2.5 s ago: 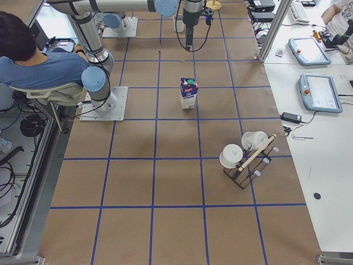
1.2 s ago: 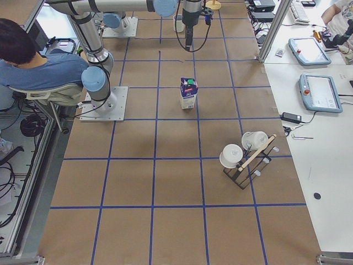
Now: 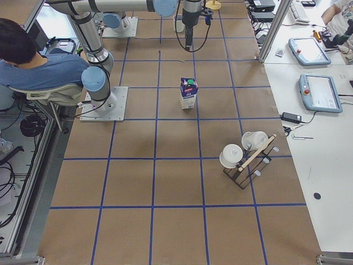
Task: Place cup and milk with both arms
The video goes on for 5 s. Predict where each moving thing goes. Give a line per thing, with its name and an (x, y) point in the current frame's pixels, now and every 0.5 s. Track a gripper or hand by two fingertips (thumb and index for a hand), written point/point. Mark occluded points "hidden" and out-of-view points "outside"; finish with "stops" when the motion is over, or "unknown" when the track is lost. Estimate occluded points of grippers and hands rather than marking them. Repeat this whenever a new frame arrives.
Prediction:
right gripper: (188, 50)/(188, 45) (188, 52)/(188, 47) (188, 54)/(188, 49) (191, 61)/(191, 56) (194, 69)/(194, 64) (195, 75)/(195, 70) (195, 81)/(194, 75) (194, 86)/(194, 81) stops
left gripper: outside outside outside outside outside outside outside (183, 21)/(183, 19) (185, 25)/(185, 22) (187, 29)/(187, 26) (185, 36)/(185, 33)

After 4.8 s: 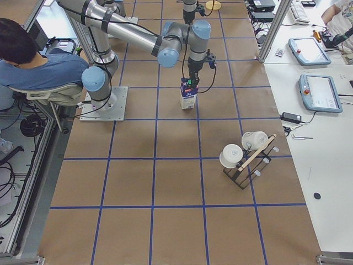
blue and white milk carton: (189, 93) (192, 92) (196, 90) (196, 86) (195, 81) (192, 75) (188, 67) (183, 60) stops
right gripper: (194, 87)/(193, 82) (197, 84)/(196, 80) (200, 81)/(200, 77) (201, 76)/(200, 72) (199, 71)/(199, 67) (196, 65)/(196, 61) (192, 58)/(192, 54) (187, 51)/(187, 47) (186, 49)/(186, 45) stops
left gripper: (188, 31)/(188, 28) (183, 41)/(183, 39) (179, 50)/(179, 47) (178, 48)/(178, 45) (178, 43)/(178, 40) outside outside outside outside outside outside
human hand on the left: outside outside outside outside (67, 47)/(71, 44) (66, 44)/(70, 42) (65, 41)/(68, 38) (63, 37)/(67, 34) (65, 39)/(68, 35) (67, 42)/(70, 37) (66, 43)/(69, 38)

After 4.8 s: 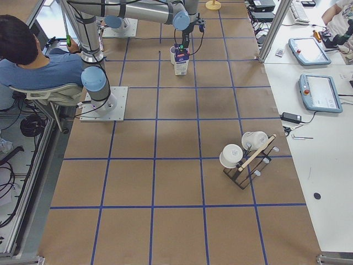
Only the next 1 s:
human hand on the left: (68, 44)/(71, 39) (62, 42)/(64, 36) (53, 39)/(55, 33)

